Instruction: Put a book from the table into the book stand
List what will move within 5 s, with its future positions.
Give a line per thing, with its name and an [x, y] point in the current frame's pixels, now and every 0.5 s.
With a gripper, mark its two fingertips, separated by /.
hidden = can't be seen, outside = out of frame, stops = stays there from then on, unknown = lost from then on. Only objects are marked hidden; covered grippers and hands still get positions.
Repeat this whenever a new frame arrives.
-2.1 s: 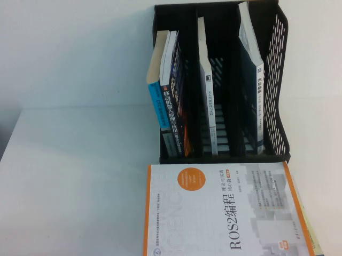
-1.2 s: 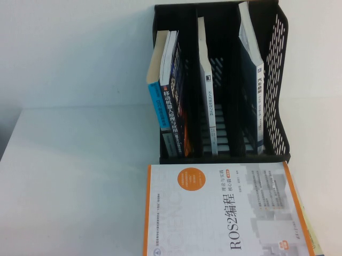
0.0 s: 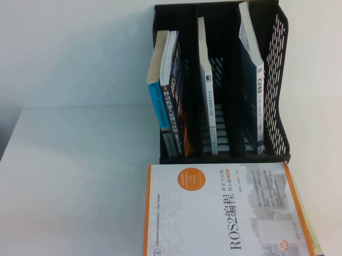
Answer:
white and orange ROS2 book: [226, 212] [226, 212] [226, 212] [226, 212] [226, 212] [224, 212] [218, 212] [198, 213] [191, 213] stops
robot's left gripper: outside outside outside outside outside [111, 232]/[122, 222] [113, 209]/[128, 194] [100, 193]/[115, 179] [89, 198]/[96, 180] [109, 225]/[119, 204] [113, 225]/[123, 202]
robot's right gripper: outside outside outside outside outside [323, 219]/[323, 219] [294, 207]/[294, 207] [276, 209]/[276, 209] [269, 209]/[269, 209] stops

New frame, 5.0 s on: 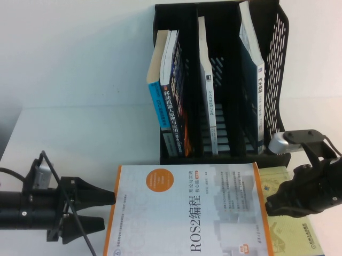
white and orange ROS2 book: [188, 213] [178, 214] [172, 214] [171, 213] [163, 201] [148, 159] [115, 47] [164, 5] [175, 44] [164, 63] [172, 59]
robot's left gripper: [113, 225]/[123, 202] [133, 232]/[144, 209] [134, 231]/[144, 211] [140, 219]/[141, 214] [134, 203]/[136, 199] [122, 166]/[124, 163] [88, 34]/[91, 29] outside [153, 20]/[158, 16] [144, 47]/[149, 44] [152, 48]/[156, 43]
robot's right gripper: [267, 210]/[267, 210] [260, 213]/[260, 213] [247, 213]/[247, 213] [254, 217]/[254, 217] [314, 204]/[314, 204] [331, 198]/[331, 198] [335, 191]/[335, 191] outside outside stops

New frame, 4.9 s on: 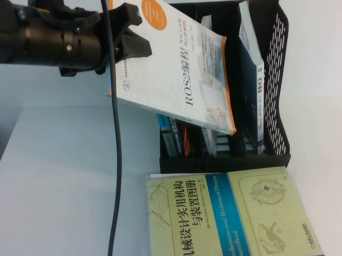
white and orange ROS2 book: [172, 63] [176, 53] [191, 72] [192, 76] [200, 73] [210, 72] [214, 79] stops
robot's left gripper: [152, 50]/[156, 46] [161, 31]/[167, 28] [186, 59]/[192, 57] [182, 64]/[188, 62] [202, 47]/[209, 46] [222, 62]/[229, 61] [220, 30]/[242, 32] outside [100, 84]/[100, 85] [88, 119]/[88, 119] [88, 119]/[88, 119]

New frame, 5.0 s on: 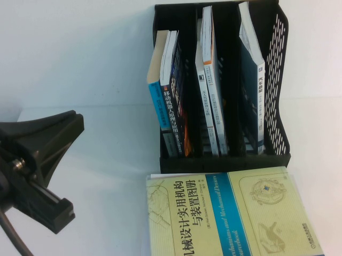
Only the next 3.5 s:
robot's left gripper: [88, 119]/[88, 119] [4, 169]/[4, 169] outside outside stops

